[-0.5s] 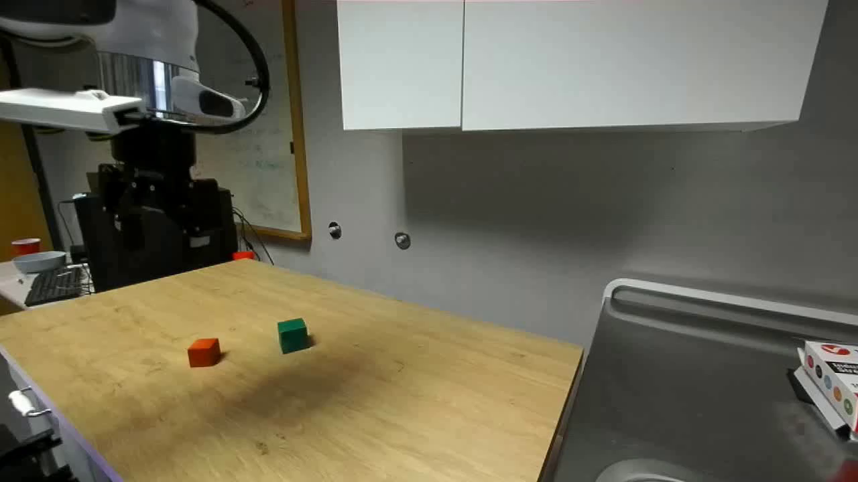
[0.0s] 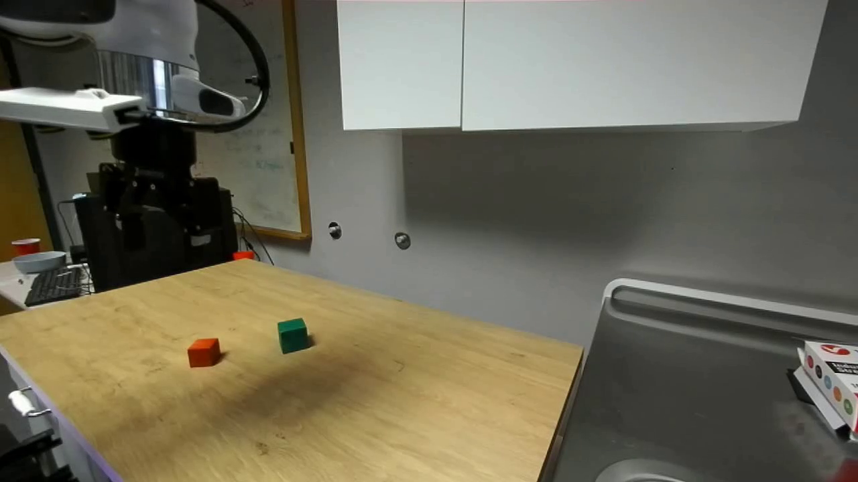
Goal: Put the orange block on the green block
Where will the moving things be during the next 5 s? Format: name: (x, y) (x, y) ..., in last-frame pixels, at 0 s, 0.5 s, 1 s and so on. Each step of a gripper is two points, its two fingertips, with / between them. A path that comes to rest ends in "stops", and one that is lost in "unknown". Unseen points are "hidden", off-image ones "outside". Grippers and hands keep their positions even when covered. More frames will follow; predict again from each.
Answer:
orange block: (204, 352) (204, 352) (204, 352) (204, 352) (204, 352) (204, 352) (207, 350) (226, 329) (254, 296) (278, 286) (285, 304)
gripper: (190, 266)/(134, 253) (193, 271)/(139, 257) (212, 278)/(176, 258) (218, 289)/(206, 264) (219, 324)/(225, 297) (208, 352)/(225, 327) (197, 367)/(213, 351) (213, 352)/(223, 342) (249, 309)/(257, 300) (276, 298)/(284, 289) (282, 318)/(290, 309)

